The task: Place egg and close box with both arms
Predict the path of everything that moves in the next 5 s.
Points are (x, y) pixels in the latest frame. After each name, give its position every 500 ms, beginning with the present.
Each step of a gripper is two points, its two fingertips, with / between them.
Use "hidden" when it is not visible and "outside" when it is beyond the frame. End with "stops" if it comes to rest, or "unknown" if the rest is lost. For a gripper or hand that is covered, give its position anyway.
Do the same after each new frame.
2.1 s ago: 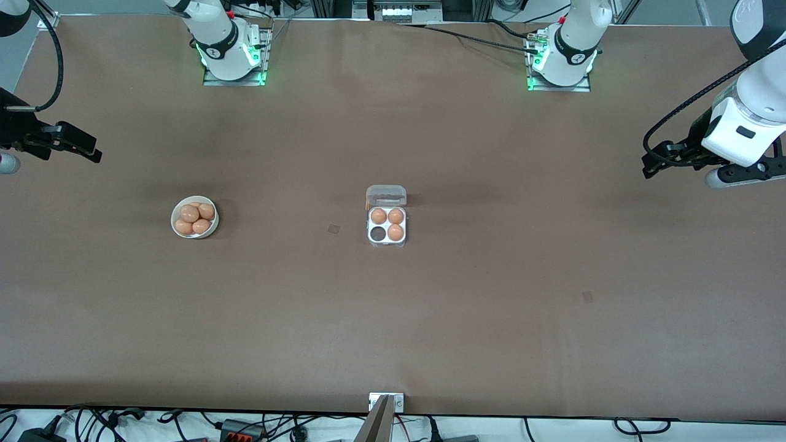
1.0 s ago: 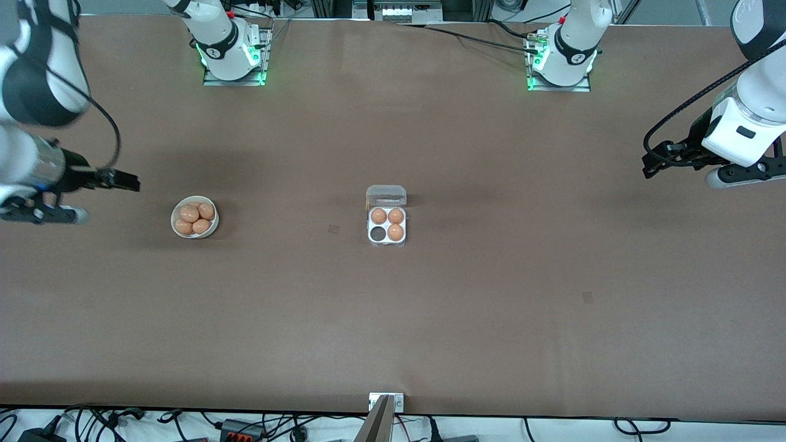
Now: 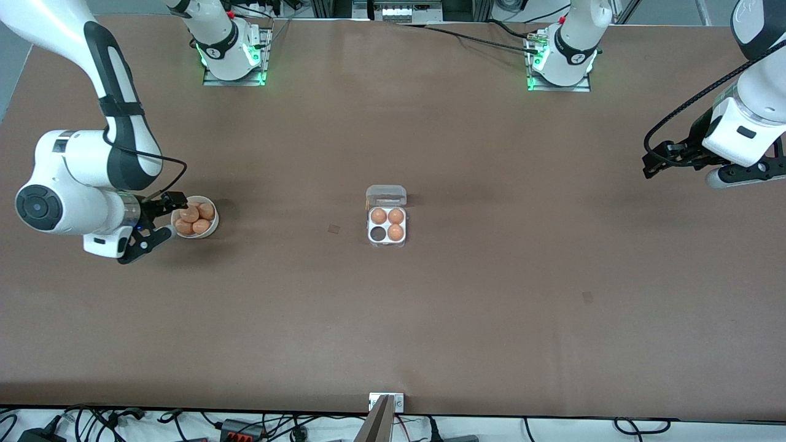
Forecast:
brown egg: (189, 214) (189, 214) (189, 214) hidden hidden hidden (192, 223) (234, 225) (305, 228) (354, 233) (371, 239)
robot's right gripper: (152, 223)/(183, 206) (164, 233)/(186, 206) (177, 231)/(193, 202) (181, 229)/(193, 204) (184, 226)/(193, 205) (186, 223)/(192, 208) (182, 228)/(189, 212) (221, 243)/(234, 230) (299, 236)/(315, 226) (351, 234)/(366, 227) (363, 243)/(379, 236)

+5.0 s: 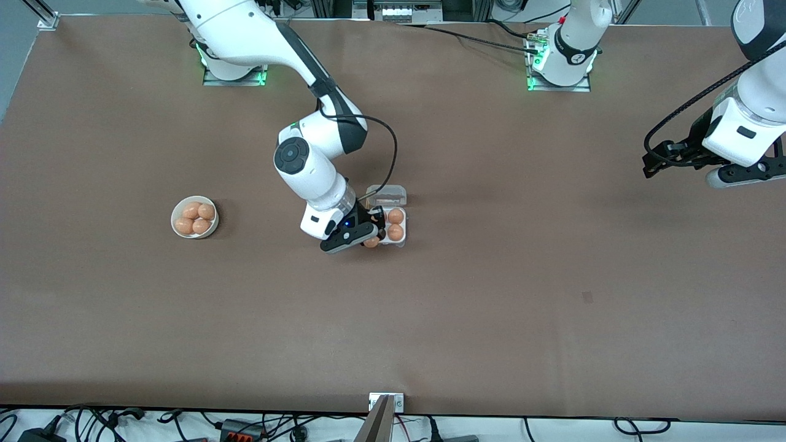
robot's left gripper: (647, 174)/(693, 166) (647, 174)/(693, 166) (647, 174)/(693, 166) (647, 174)/(693, 166) (648, 174)/(693, 166) (638, 171)/(683, 165) (604, 163)/(631, 162) (561, 156)/(562, 156) (535, 162)/(535, 162) (489, 161)/(489, 161) (417, 168)/(417, 168)
robot's right gripper: (363, 243)/(379, 236) (367, 239)/(382, 233) (371, 235)/(386, 229) (367, 235)/(388, 227) (333, 235)/(367, 223) (211, 240)/(251, 239) (166, 237)/(205, 241) (73, 223)/(118, 228) (40, 194)/(90, 195) (56, 167)/(104, 168) (55, 168)/(103, 169)

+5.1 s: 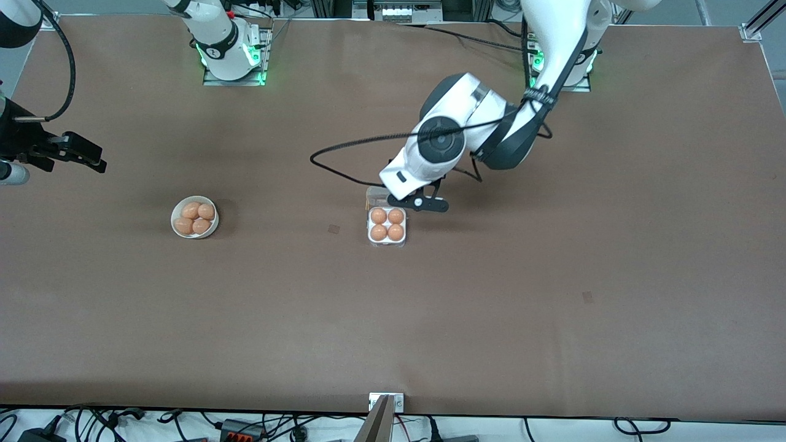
robot's left gripper: (412, 174)/(412, 174) (403, 176)/(404, 176) (393, 174)/(394, 174) (387, 186)/(387, 186) (384, 201)/(385, 201) (416, 192)/(416, 192) (509, 172)/(510, 172) (562, 159)/(562, 159) (586, 155)/(591, 156) (608, 158)/(639, 161) (632, 166)/(680, 169)

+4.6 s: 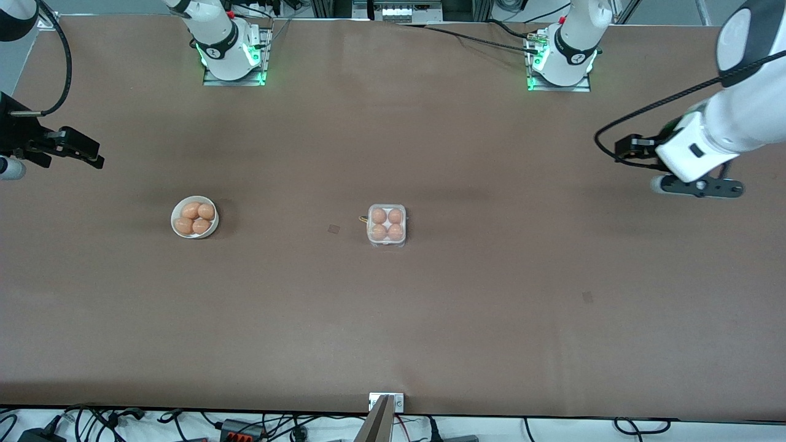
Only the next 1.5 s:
robot's left gripper: (618, 158)/(655, 161) (635, 167)/(682, 169) (656, 187)/(703, 186) (653, 177)/(700, 175)

